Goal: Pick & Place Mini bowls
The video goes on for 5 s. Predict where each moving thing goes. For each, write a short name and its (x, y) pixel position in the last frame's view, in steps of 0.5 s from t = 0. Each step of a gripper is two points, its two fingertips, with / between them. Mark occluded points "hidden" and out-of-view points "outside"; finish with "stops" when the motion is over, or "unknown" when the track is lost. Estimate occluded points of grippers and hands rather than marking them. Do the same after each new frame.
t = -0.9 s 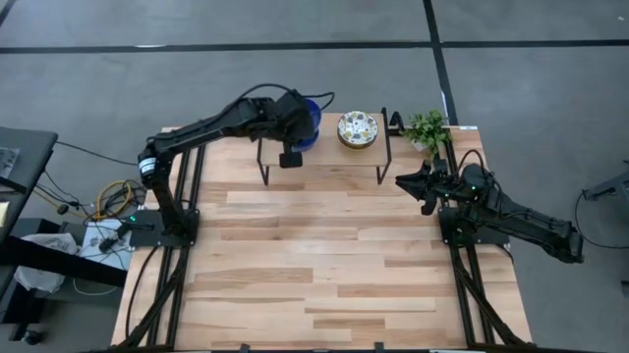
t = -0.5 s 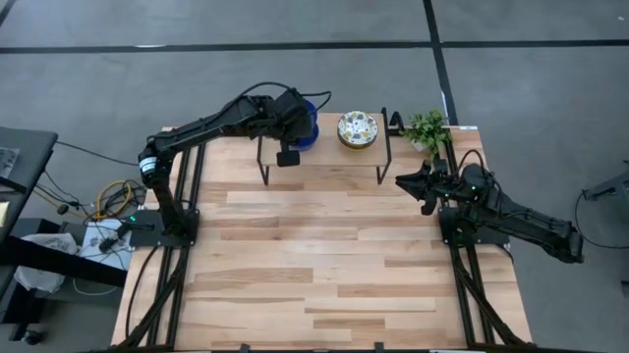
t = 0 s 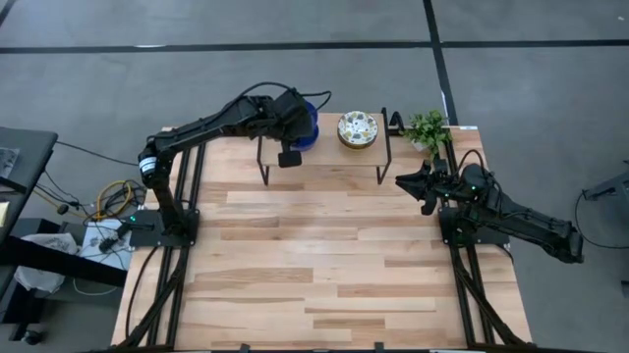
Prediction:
robot's left gripper: (302, 137)/(302, 137) (302, 140)/(302, 141) (303, 138)/(303, 139) (302, 135)/(302, 137) (303, 130)/(303, 138) (295, 130)/(297, 138) (271, 152)/(274, 159) (282, 196)/(282, 204) (284, 225)/(282, 233) (265, 228)/(261, 236) (247, 219)/(243, 226)

